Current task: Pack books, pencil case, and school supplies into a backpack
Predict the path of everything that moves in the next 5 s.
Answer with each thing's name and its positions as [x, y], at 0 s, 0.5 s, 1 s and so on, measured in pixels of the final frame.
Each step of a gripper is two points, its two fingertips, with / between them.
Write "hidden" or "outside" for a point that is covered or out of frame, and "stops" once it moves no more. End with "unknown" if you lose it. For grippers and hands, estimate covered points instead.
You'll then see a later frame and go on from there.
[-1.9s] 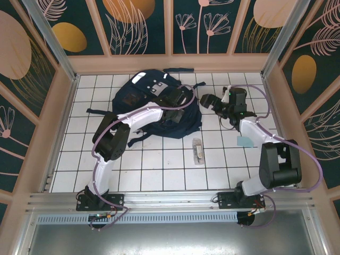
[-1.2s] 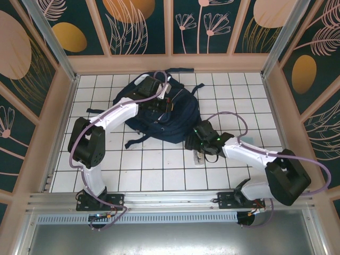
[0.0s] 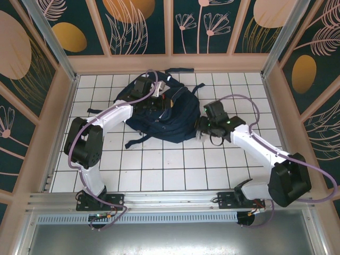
clear plastic stationery case: [202, 131] [189, 116] [175, 102] [175, 101] [174, 103] [174, 103] stops
light blue sticky note pad: hidden hidden hidden [245, 142] [245, 142] [245, 142] [244, 139] [239, 132] stops
right gripper: [198, 123]/[199, 128] [188, 111]/[189, 116] [177, 98]/[179, 104] [186, 97]/[188, 104] [227, 116]/[228, 124] [235, 133]/[248, 150] [232, 130]/[251, 147] [230, 124]/[249, 137] [231, 122]/[249, 135] [231, 126]/[248, 138] [232, 128]/[244, 137]

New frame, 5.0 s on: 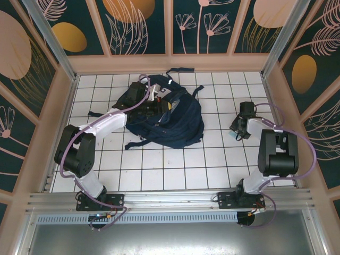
light blue sticky note pad: [237, 132] [216, 120] [182, 105] [177, 103] [176, 104] [175, 105] hidden hidden hidden hidden hidden
left gripper: [171, 105]/[171, 107] [171, 104]/[171, 106] [168, 102]/[169, 105] [169, 102]/[169, 105] [169, 103]/[170, 105] [170, 103]/[170, 106] [172, 101]/[173, 104] [175, 99]/[176, 103] [161, 102]/[163, 107] [154, 108]/[155, 113] [153, 114]/[155, 118]
right gripper: [232, 128]/[244, 137] [212, 114]/[215, 118] [180, 98]/[182, 101] [182, 97]/[185, 104] [180, 98]/[183, 105] [177, 101]/[179, 107] [179, 100]/[181, 106] [183, 99]/[184, 104] [166, 118]/[167, 123] [159, 127]/[160, 132] [162, 125]/[163, 129]

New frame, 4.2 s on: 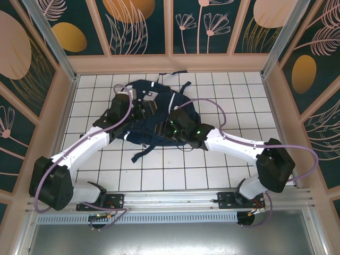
left gripper: [154, 104]/[156, 109] [154, 110]/[155, 115] [153, 117]/[155, 120] [153, 123]/[154, 126] [154, 122]/[156, 125] [156, 122]/[157, 125] [156, 122]/[157, 125] [157, 122]/[158, 125] [155, 122]/[157, 125] [154, 122]/[155, 126] [152, 123]/[154, 126]
right gripper: [157, 127]/[158, 133] [160, 126]/[161, 131] [163, 125]/[165, 129] [166, 123]/[168, 126] [169, 121]/[171, 125] [172, 117]/[174, 122] [164, 122]/[167, 126] [162, 125]/[165, 127] [165, 125]/[168, 127] [169, 124]/[171, 126] [172, 123]/[175, 125]

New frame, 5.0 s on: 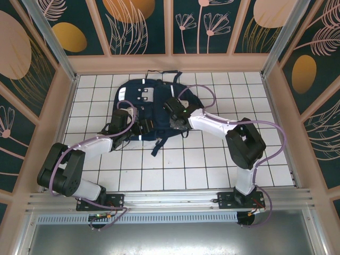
navy blue backpack: [156, 108] [157, 108] [158, 107] [158, 106] [156, 105] [155, 104] [155, 105] [155, 107] [155, 109] [158, 110] [168, 112]
left gripper: [152, 123]/[154, 126] [153, 121]/[154, 124] [153, 119]/[154, 123] [151, 118]/[151, 123] [148, 116]/[144, 126] [145, 114]/[138, 128] [145, 116]/[139, 128] [145, 117]/[142, 123] [144, 118]/[145, 120] [145, 118]/[147, 120] [148, 110]/[149, 113]
right gripper: [172, 123]/[175, 125] [176, 122]/[178, 125] [179, 122]/[182, 124] [176, 121]/[178, 123] [161, 121]/[163, 124] [150, 121]/[150, 124] [149, 123]/[149, 126] [148, 127]/[149, 129] [155, 128]/[156, 131] [183, 123]/[184, 126] [180, 128]/[181, 131]

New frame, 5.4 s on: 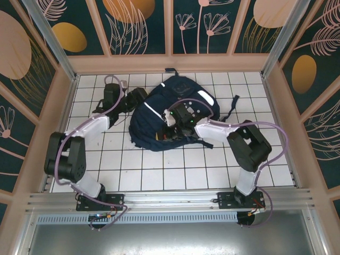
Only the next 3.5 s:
navy blue backpack: [173, 114] [167, 110] [167, 110] [169, 110] [169, 109] [169, 108] stops
left gripper: [143, 91]/[146, 97] [143, 107]/[134, 123] [142, 116]/[139, 122] [144, 115]/[143, 120] [147, 114]/[145, 118] [117, 112]/[129, 111] [91, 113]/[114, 107] [83, 123]/[108, 115]
right gripper: [156, 135]/[157, 138] [148, 126]/[149, 129] [149, 130]/[149, 132] [161, 133]/[162, 135] [178, 127]/[179, 130] [202, 125]/[203, 129] [222, 121]/[226, 126] [226, 117]/[243, 121]

